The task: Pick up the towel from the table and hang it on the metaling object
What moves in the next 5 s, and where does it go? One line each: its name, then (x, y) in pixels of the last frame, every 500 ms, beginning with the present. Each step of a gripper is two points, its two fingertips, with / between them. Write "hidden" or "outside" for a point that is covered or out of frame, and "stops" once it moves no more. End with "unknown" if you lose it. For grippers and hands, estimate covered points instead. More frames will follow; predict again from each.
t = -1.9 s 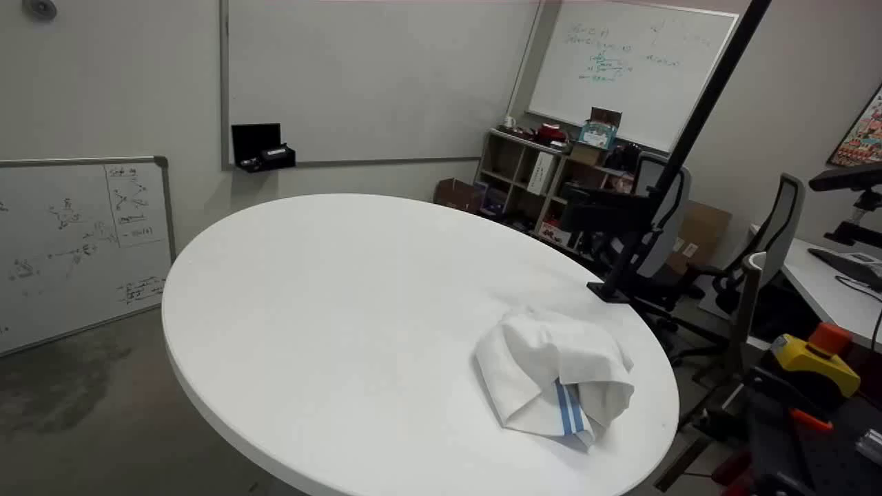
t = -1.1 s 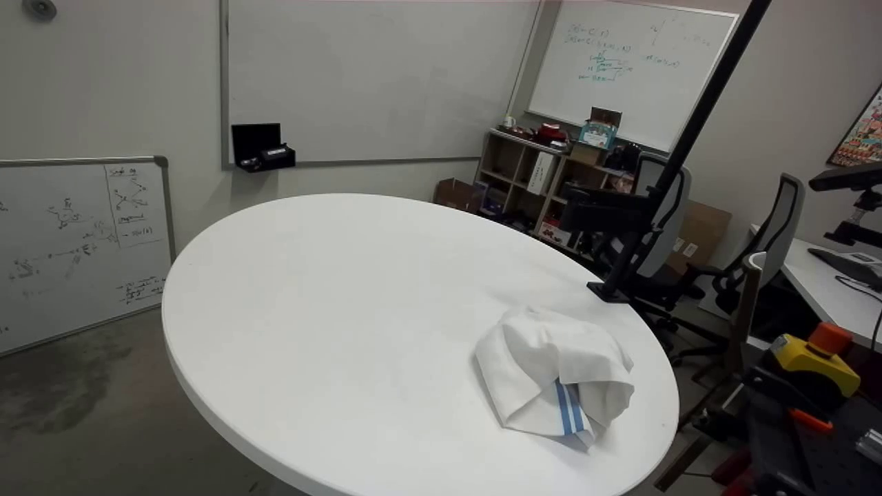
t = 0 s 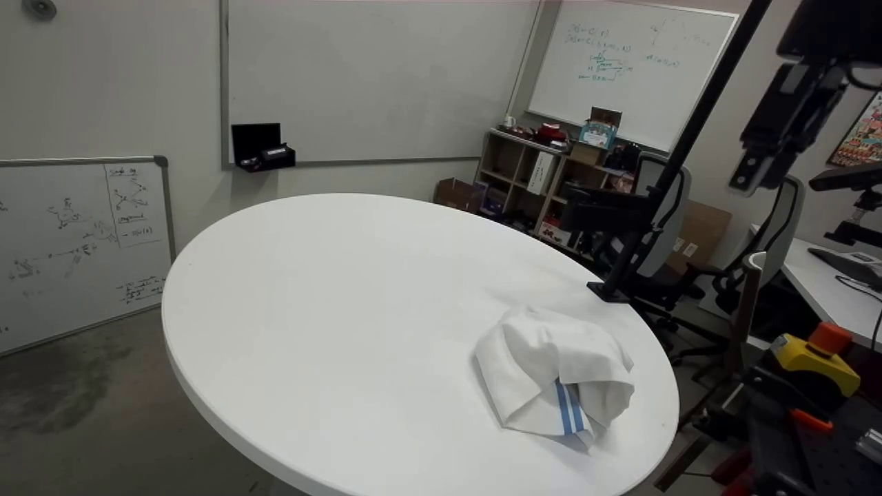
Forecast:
white towel with blue stripes: (554, 373) (554, 373) (554, 373) (554, 373) (554, 373) (554, 373) (555, 374) (557, 375) (559, 376) (563, 368) (578, 351)
gripper: (760, 185)/(734, 194) (695, 245)/(673, 266) (639, 263)/(617, 292) (608, 287)/(587, 321) (571, 297)/(541, 327) (567, 308)/(531, 340) (576, 325)/(538, 358) (578, 339)/(550, 364) (569, 349)/(562, 354) (572, 331)/(570, 332) (603, 302)/(601, 303)

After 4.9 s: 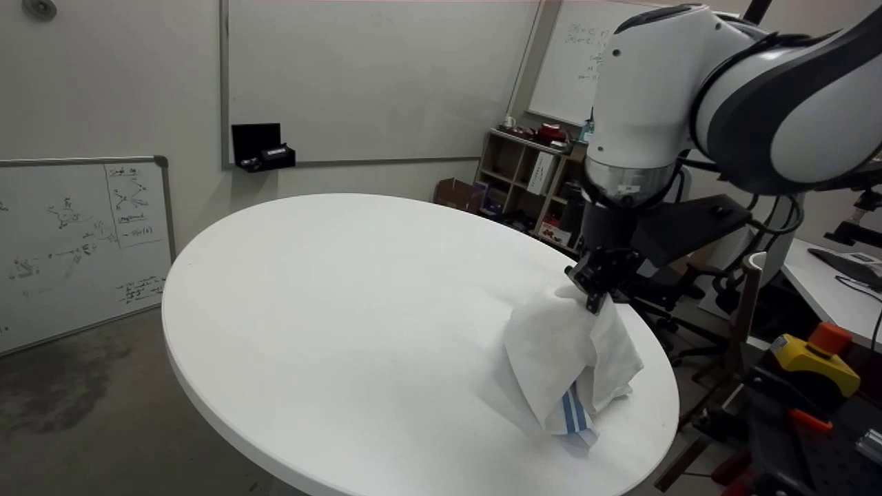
white towel with blue stripes: (571, 358) (599, 332) (627, 286) (657, 228) (686, 175) (707, 163) (713, 166) (693, 172) (658, 173) (635, 180) (620, 184)
gripper: (594, 310)/(592, 311) (630, 269)/(628, 269) (677, 193)/(674, 193) (723, 106)/(721, 105) (755, 61)/(753, 60) (774, 52)/(771, 51) (783, 60)/(780, 59) (750, 74)/(747, 73) (701, 84)/(699, 84) (666, 97)/(663, 97) (639, 107)/(636, 107)

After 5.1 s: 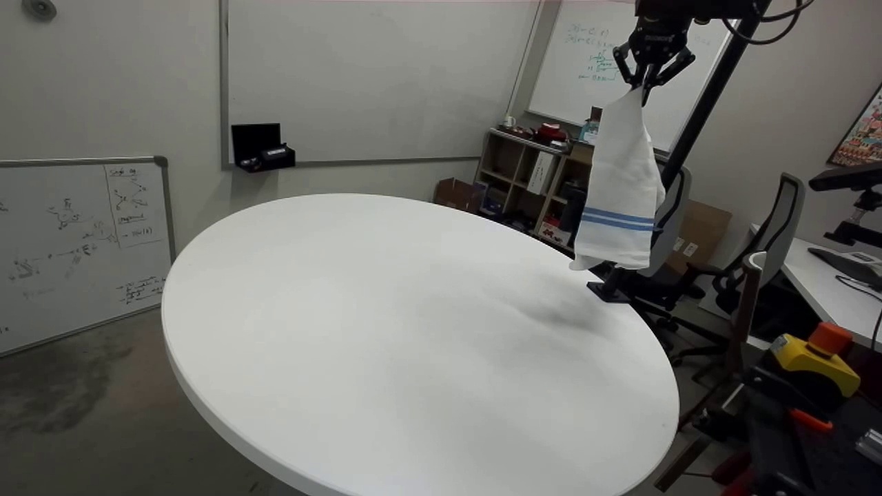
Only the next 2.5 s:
white towel with blue stripes: (619, 185) (617, 185) (614, 191) (610, 222) stops
gripper: (635, 108)/(633, 108) (617, 110)/(615, 110) (596, 113)/(590, 113) (593, 117)/(562, 119) (592, 101)/(546, 102) (599, 68)/(546, 60)

